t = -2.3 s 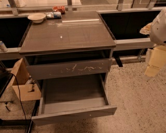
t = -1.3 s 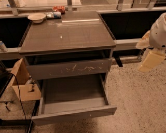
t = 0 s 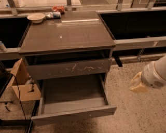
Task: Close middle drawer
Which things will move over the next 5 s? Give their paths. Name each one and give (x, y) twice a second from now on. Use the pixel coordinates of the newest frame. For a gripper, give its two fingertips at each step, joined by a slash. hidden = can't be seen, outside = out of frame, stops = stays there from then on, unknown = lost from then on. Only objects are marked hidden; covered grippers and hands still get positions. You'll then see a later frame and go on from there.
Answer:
robot gripper: (129, 85)/(129, 89) (127, 92)/(127, 96) (125, 99)/(125, 103) (120, 110)/(121, 113) (116, 113)/(116, 116) (116, 114)/(117, 117) (114, 115)/(114, 118) (111, 117)/(111, 120) (107, 118)/(108, 121) (103, 119)/(103, 121) (98, 119)/(99, 121)

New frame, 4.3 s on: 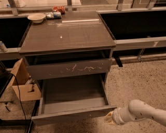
gray wooden drawer: (74, 99) (74, 99) (74, 99) (74, 99) (74, 99) (74, 99) (74, 99) (74, 99) (74, 99) (74, 98) (73, 94)
robot gripper: (104, 119)/(105, 121) (100, 119)/(100, 121) (96, 117)/(97, 120) (94, 116)/(95, 118) (94, 116)/(94, 118) (94, 115)/(95, 117) (93, 115)/(93, 117) (91, 114)/(92, 116) (91, 114)/(92, 116) (91, 113)/(92, 120) (93, 106)/(93, 128)

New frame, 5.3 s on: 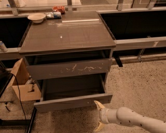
gray wooden drawer: (73, 91) (73, 91) (73, 91) (73, 91) (73, 91) (73, 90) (73, 90) (73, 89) (73, 86) (72, 84) (72, 83)
robot gripper: (94, 101)/(95, 131) (93, 106)/(92, 124) (91, 112)/(91, 114) (89, 110)/(89, 112) (88, 107)/(88, 109) (87, 105)/(87, 107) (87, 103)/(87, 105) (88, 101)/(87, 106) (89, 97)/(88, 111) (90, 93)/(88, 115) (88, 95)/(87, 113)

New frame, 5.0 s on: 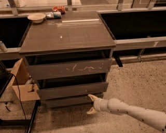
robot gripper: (88, 95)/(87, 113) (86, 99)/(86, 105) (84, 98)/(84, 100) (83, 95)/(83, 97) (82, 93)/(82, 95) (80, 91)/(80, 93) (79, 89)/(79, 91) (80, 89)/(80, 91) (82, 93)/(82, 95) (83, 96)/(83, 98) (83, 96)/(83, 98)

